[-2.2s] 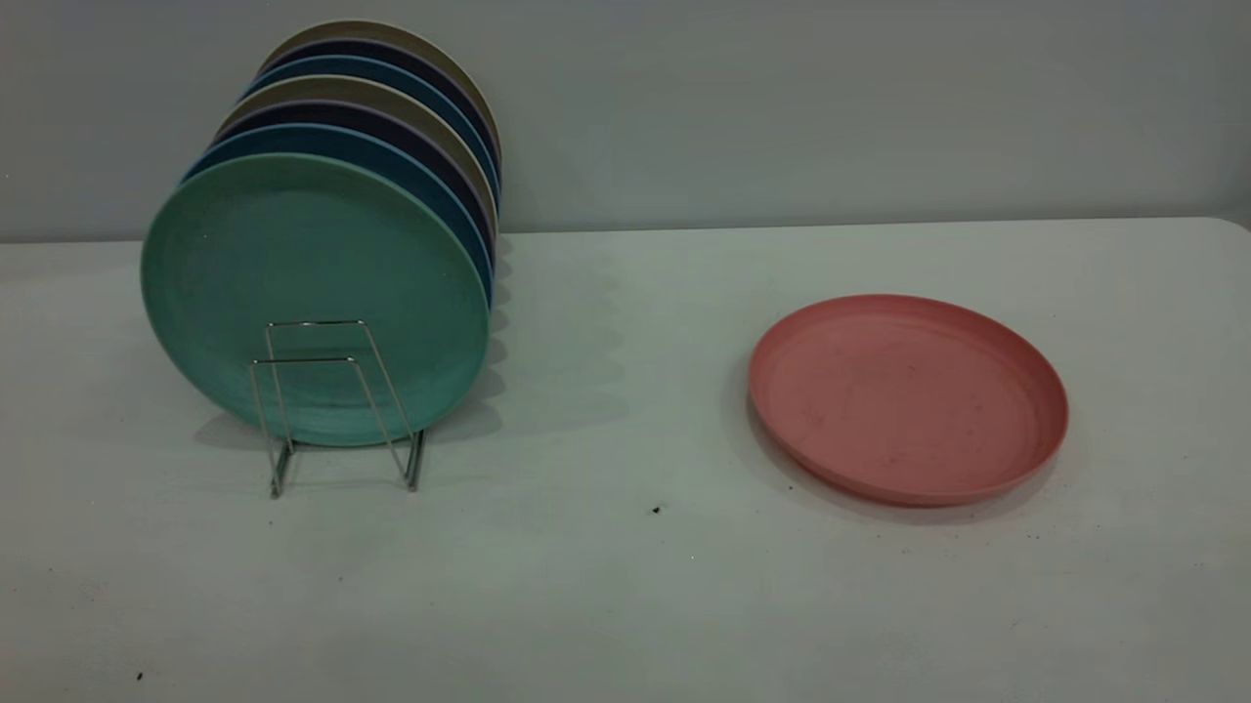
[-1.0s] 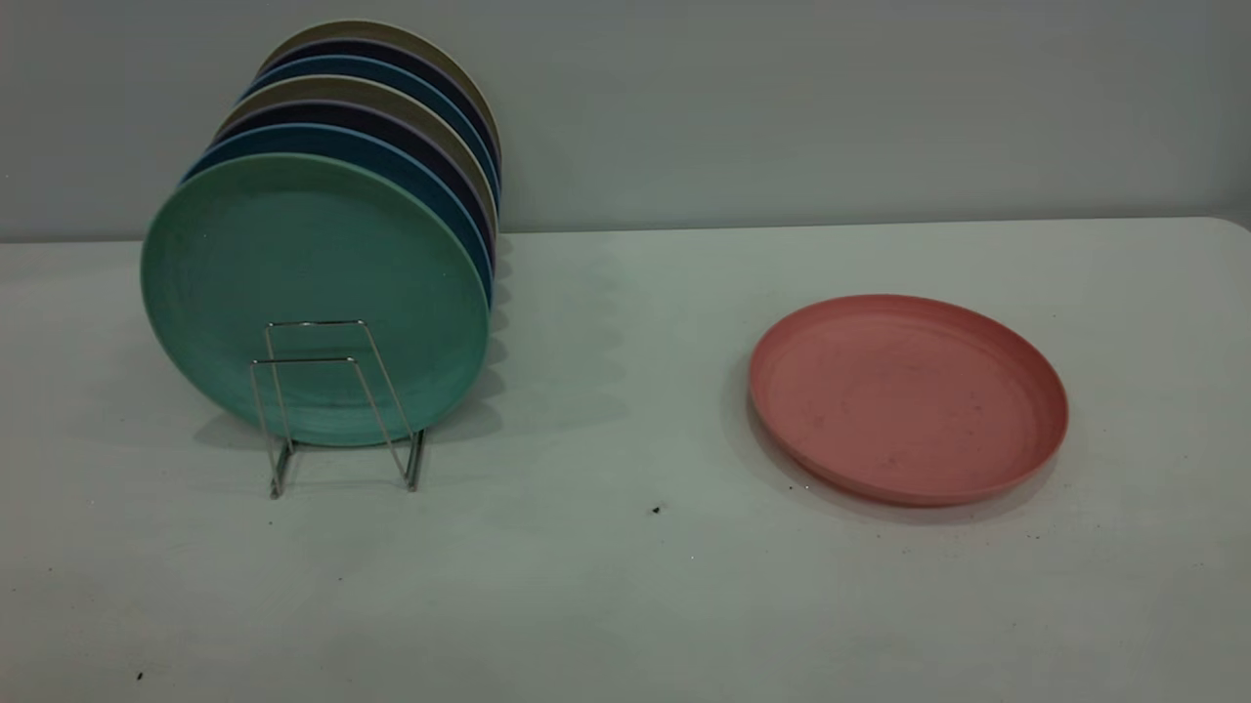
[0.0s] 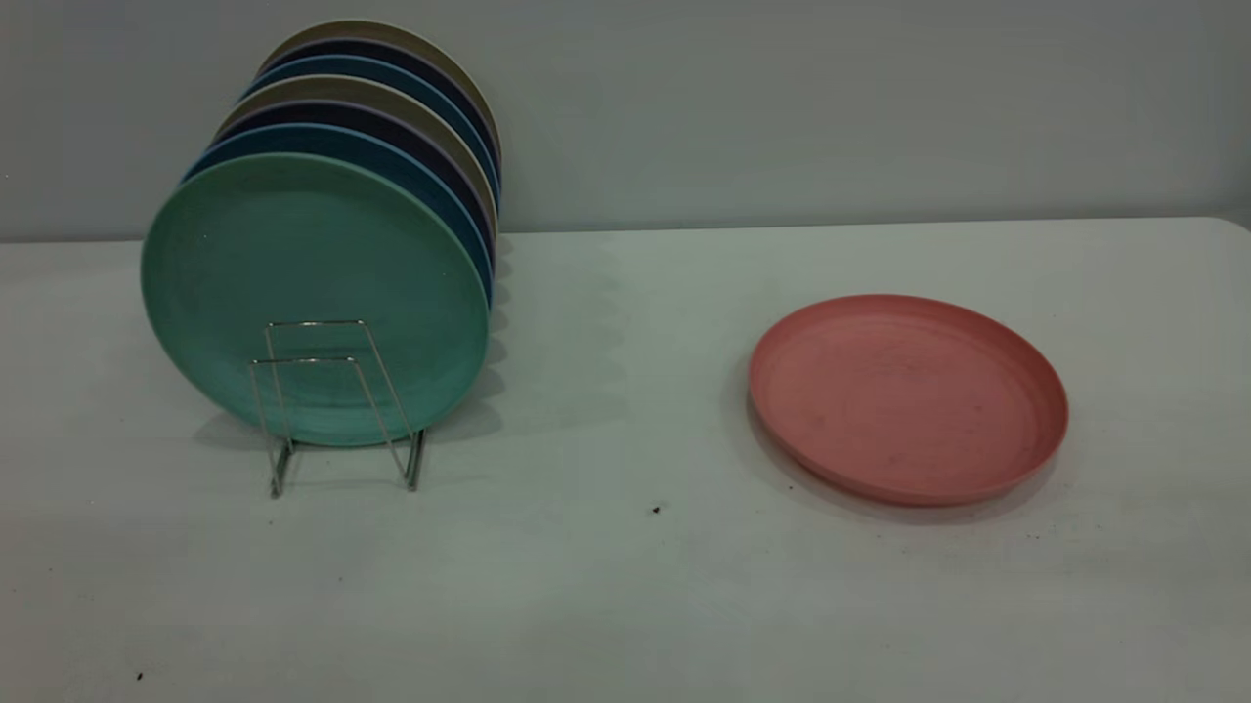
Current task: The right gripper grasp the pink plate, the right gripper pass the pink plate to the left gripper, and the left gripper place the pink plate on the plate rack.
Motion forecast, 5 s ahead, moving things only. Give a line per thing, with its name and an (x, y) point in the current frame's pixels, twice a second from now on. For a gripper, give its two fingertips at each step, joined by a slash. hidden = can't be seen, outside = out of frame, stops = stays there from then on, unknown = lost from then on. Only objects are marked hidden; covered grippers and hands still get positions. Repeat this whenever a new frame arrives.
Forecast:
pink plate: (909, 398) (909, 398) (909, 398) (909, 398) (909, 398) (903, 402) (892, 408) (889, 393) (812, 382) (699, 400) (623, 425)
robot's left gripper: outside outside outside outside outside outside outside (16, 206)/(76, 167) (284, 241)/(323, 191) (354, 348)/(389, 299) (353, 376)/(389, 321)
robot's right gripper: outside (1121, 186)/(1175, 201) (1118, 254)/(1154, 286) (1082, 360)/(1114, 391) (1058, 382)/(1090, 406) (1034, 386)/(1065, 405) (1022, 417)/(1028, 421) (1014, 398)/(1015, 399) (943, 366)/(944, 367) (848, 376)/(849, 377) (772, 393)/(774, 394)

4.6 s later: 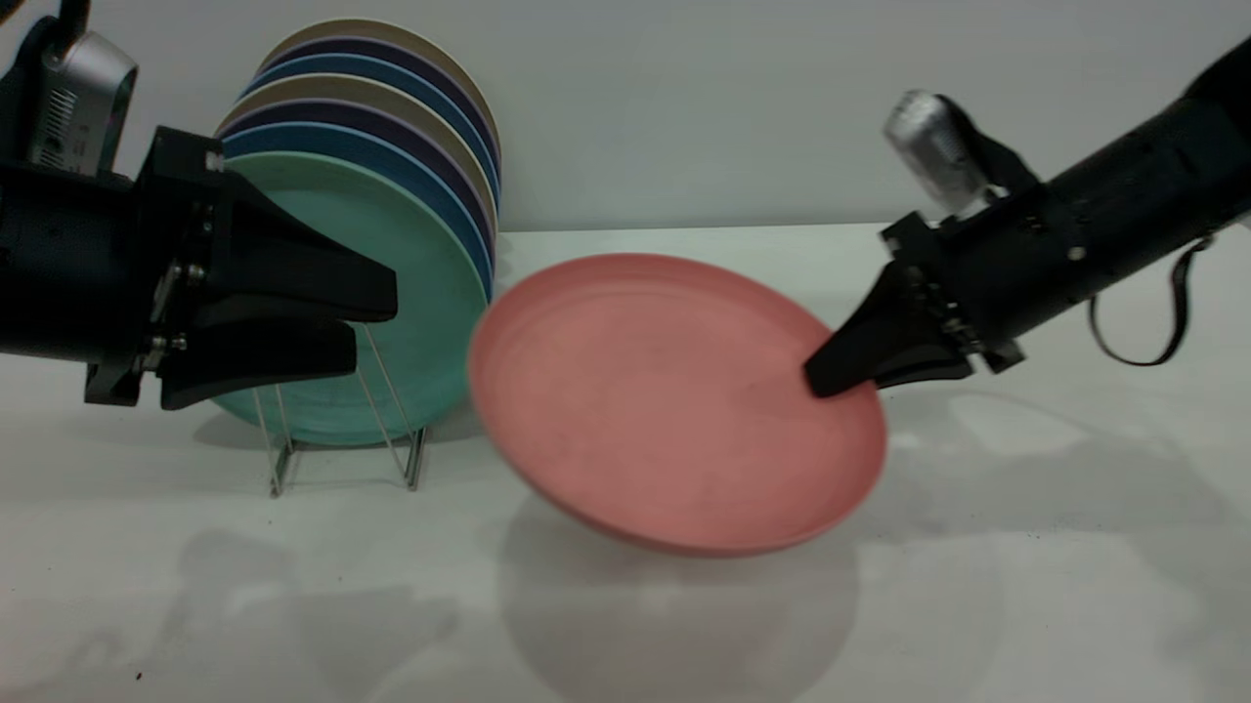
pink plate: (676, 404) (610, 430) (550, 444) (497, 441) (445, 439) (406, 459) (342, 390) (252, 275) (192, 185) (203, 149) (214, 164)
robot's left gripper: (354, 349)/(390, 298) (352, 388)/(389, 333) (348, 397)/(386, 343) (342, 407)/(379, 358) (354, 390)/(364, 376) (334, 410)/(346, 401) (285, 357)/(297, 354) (177, 210)/(187, 217) (202, 80)/(198, 101) (207, 26)/(206, 48) (225, 82)/(225, 102)
robot's right gripper: (821, 381)/(822, 382) (767, 395)/(768, 395) (693, 419)/(694, 420) (638, 348)/(640, 349) (618, 350)/(630, 360) (748, 246)/(780, 299) (945, 378)/(983, 399) (1118, 378)/(1174, 381) stops

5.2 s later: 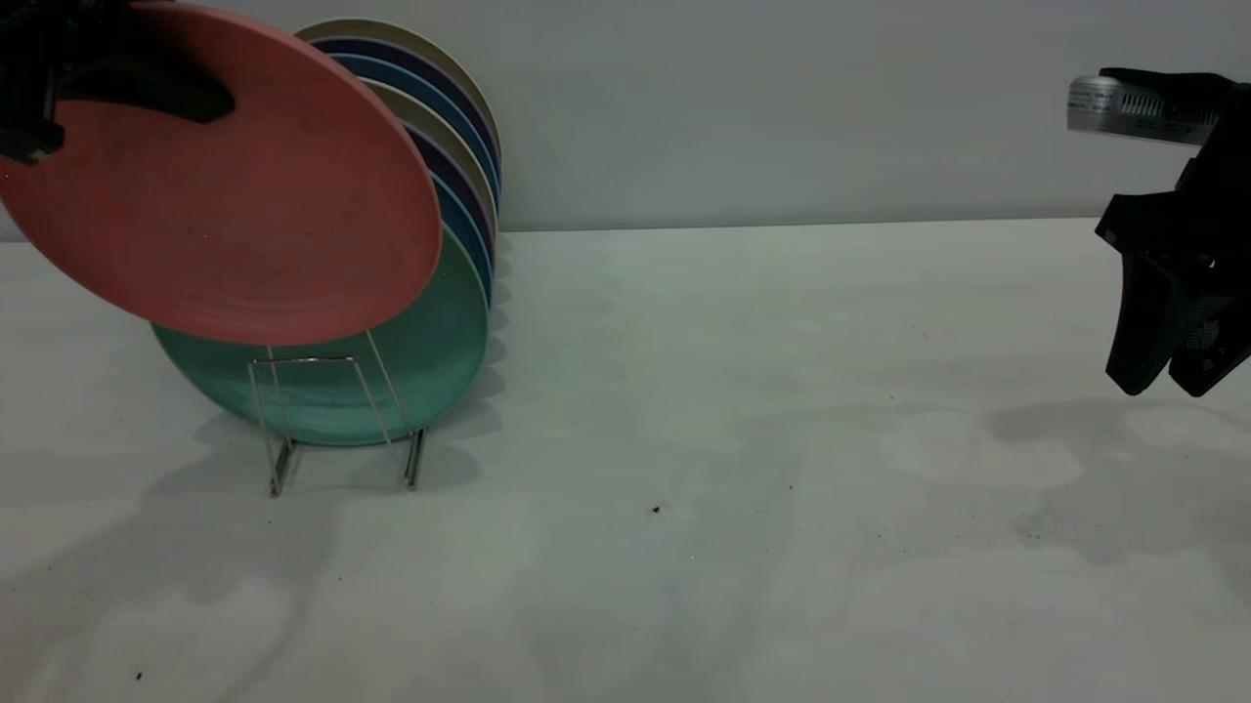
pink plate: (217, 174) (230, 244) (251, 284) (290, 326) (299, 334) stops
robot's left gripper: (226, 84)/(225, 103) (244, 157)/(243, 175) (263, 207)/(263, 224) (263, 190)/(264, 229) (258, 179)/(261, 219) (240, 147)/(241, 200) outside outside outside outside outside
robot's right gripper: (1118, 376)/(1175, 379) (1118, 376)/(1175, 379) (1118, 376)/(1175, 379) (1118, 376)/(1175, 379) (1118, 376)/(1175, 379) (1118, 376)/(1175, 379) (1078, 351)/(1133, 337) outside outside outside outside

